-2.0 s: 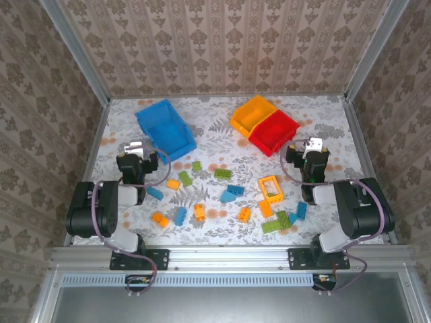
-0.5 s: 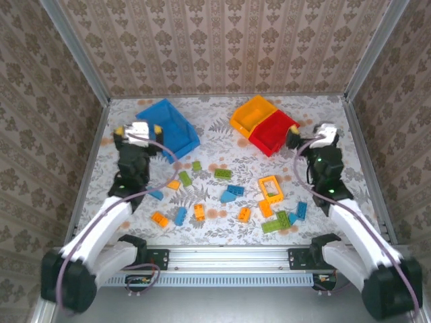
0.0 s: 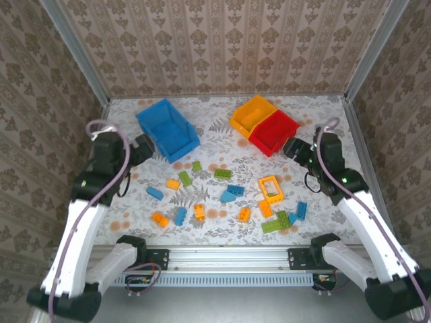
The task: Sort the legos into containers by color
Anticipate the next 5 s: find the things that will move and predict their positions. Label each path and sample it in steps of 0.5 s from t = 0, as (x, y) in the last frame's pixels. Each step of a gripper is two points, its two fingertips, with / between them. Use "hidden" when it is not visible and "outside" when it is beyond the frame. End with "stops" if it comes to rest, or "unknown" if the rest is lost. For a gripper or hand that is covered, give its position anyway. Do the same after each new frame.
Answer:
blue bin: (168, 131) (168, 131) (171, 131) (178, 133) (191, 131) (197, 132) stops
yellow bin: (253, 116) (253, 116) (253, 116) (254, 118) (239, 134) (233, 138) stops
red bin: (274, 133) (274, 133) (274, 133) (275, 134) (267, 138) (263, 139) stops
orange lego window frame: (271, 189) (271, 189) (271, 189) (271, 189) (271, 189) (271, 189) (271, 189) (271, 189) (271, 189) (271, 190) (249, 172)
robot's left gripper: (120, 154)/(145, 141) (141, 152)/(159, 140) (152, 145)/(162, 141) (158, 141)/(161, 140) (172, 136)/(174, 136) (178, 135)/(180, 135) (173, 131)/(186, 128) (237, 183)/(248, 181) (256, 189)/(266, 186) (260, 190)/(265, 189) (260, 187)/(262, 186)
robot's right gripper: (291, 143)/(309, 151) (279, 142)/(299, 152) (276, 132)/(293, 141) (280, 140)/(288, 143) (280, 140)/(283, 141) (273, 139)/(279, 139) (279, 122)/(294, 123) (286, 165)/(300, 171) (293, 178)/(307, 186) stops

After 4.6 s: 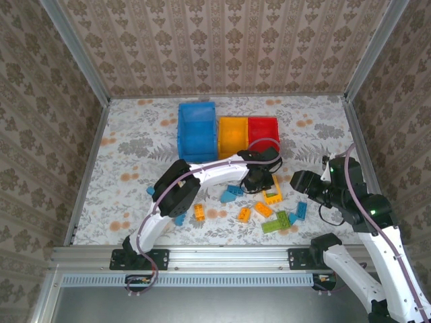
orange lego window frame: (271, 190) (244, 167) (217, 145) (196, 128) (198, 130) (200, 133) stops
blue rectangular lego brick: (302, 210) (302, 210) (302, 210) (302, 210) (302, 210) (302, 210) (302, 210) (302, 210) (301, 210) (299, 209) (281, 158)
robot's left gripper: (261, 190)/(264, 189) (259, 182)/(262, 182) (217, 140)/(220, 139) (186, 125)/(188, 125) (189, 126)/(191, 126) (193, 126)/(198, 126) (188, 126)/(200, 124) (211, 135)/(230, 135) (237, 184)/(256, 191) (239, 182)/(258, 188) (222, 167)/(241, 171)
robot's right gripper: (293, 179)/(307, 186) (293, 179)/(307, 186) (264, 163)/(277, 165) (198, 160)/(214, 153) (199, 155)/(215, 149) (213, 160)/(230, 156) (250, 168)/(266, 168) (289, 180)/(305, 186) (294, 201)/(309, 209) (297, 205)/(303, 208) (278, 152)/(284, 154)

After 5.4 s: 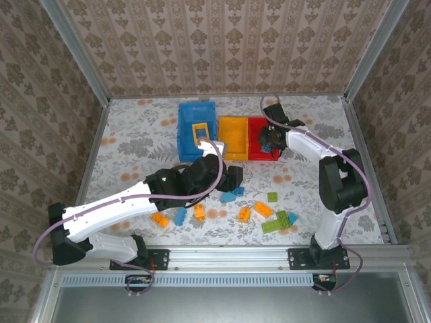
robot's left gripper: (218, 167)/(238, 170) (194, 175)/(212, 174) (187, 173)/(202, 171) (191, 169)/(205, 168) (193, 168)/(201, 167) (197, 177)/(204, 176) (224, 148)/(232, 148) (222, 146)/(234, 146) (212, 144)/(226, 142) (160, 193)/(173, 183) (166, 190)/(175, 177)
robot's right gripper: (263, 140)/(271, 142) (253, 135)/(267, 138) (242, 169)/(257, 167) (242, 173)/(257, 172) (241, 174)/(255, 173) (241, 173)/(256, 172) (248, 169)/(263, 168) (250, 170)/(265, 169) (249, 172)/(265, 170) (201, 207)/(216, 194) (198, 206)/(213, 193)

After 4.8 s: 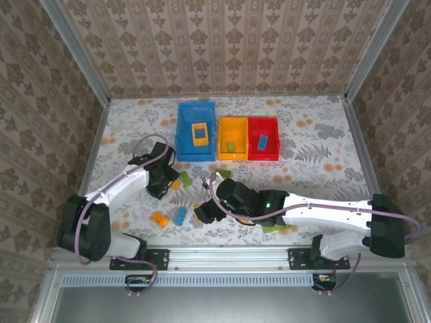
yellow-orange sloped lego brick: (173, 184) (174, 184) hidden hidden (199, 146) stops
robot's left gripper: (162, 191)/(173, 179) (170, 187)/(177, 175) (171, 185)/(174, 180) (189, 143)/(194, 141) (192, 146)/(199, 145) (189, 143)/(200, 140) (193, 170)/(210, 169) (164, 189)/(182, 186) (162, 190)/(179, 188) (163, 190)/(181, 188) (167, 189)/(184, 187)
robot's right gripper: (197, 208)/(212, 195) (199, 207)/(215, 194) (205, 202)/(221, 190) (232, 169)/(249, 165) (230, 170)/(248, 167) (233, 175)/(250, 172) (230, 189)/(248, 187) (223, 202)/(241, 196) (221, 204)/(239, 197) (218, 205)/(231, 198) (220, 203)/(226, 199)

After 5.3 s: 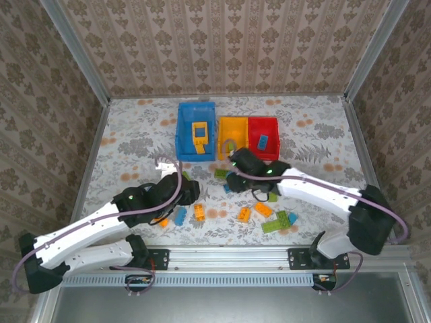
light blue sloped lego brick: (232, 176) hidden hidden (263, 149) stops
green curved lego brick: (185, 178) hidden hidden hidden (185, 178) hidden hidden hidden hidden hidden (239, 146)
robot's left gripper: (177, 187)/(194, 185) (207, 178)/(223, 179) (209, 178)/(226, 180) (191, 179)/(208, 177) (172, 189)/(188, 181) (179, 185)/(192, 178) (182, 184)/(188, 181) (215, 144)/(222, 143) (228, 143)/(234, 143) (230, 143)/(241, 142) (219, 141)/(232, 139)
robot's right gripper: (231, 182)/(238, 180) (262, 150)/(269, 151) (252, 144)/(265, 145) (250, 139)/(264, 139) (215, 194)/(230, 186) (214, 194)/(230, 187) (216, 191)/(232, 183) (245, 155)/(262, 156) (249, 153)/(264, 155) (248, 154)/(264, 157) (247, 157)/(263, 158)

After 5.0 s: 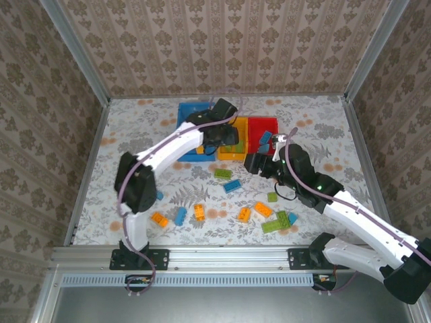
orange stepped lego brick: (160, 219) (160, 219) (160, 219) (160, 220) (177, 169) hidden hidden (188, 148) stops
robot's left gripper: (219, 141)/(233, 140) (171, 184)/(185, 177) (146, 228)/(162, 213) (157, 224)/(163, 218) (174, 170)/(180, 166) (190, 142)/(197, 141) (187, 148)/(197, 147) (183, 138)/(199, 135) (175, 173)/(192, 170) (173, 179)/(189, 175) (176, 182)/(192, 178)
robot's right gripper: (247, 157)/(263, 158) (212, 188)/(227, 179) (193, 218)/(205, 203) (192, 217)/(205, 203) (215, 166)/(230, 161) (219, 154)/(235, 153) (221, 158)/(238, 157) (232, 172)/(250, 170) (233, 199)/(250, 187) (230, 192)/(244, 177) (226, 195)/(233, 184)

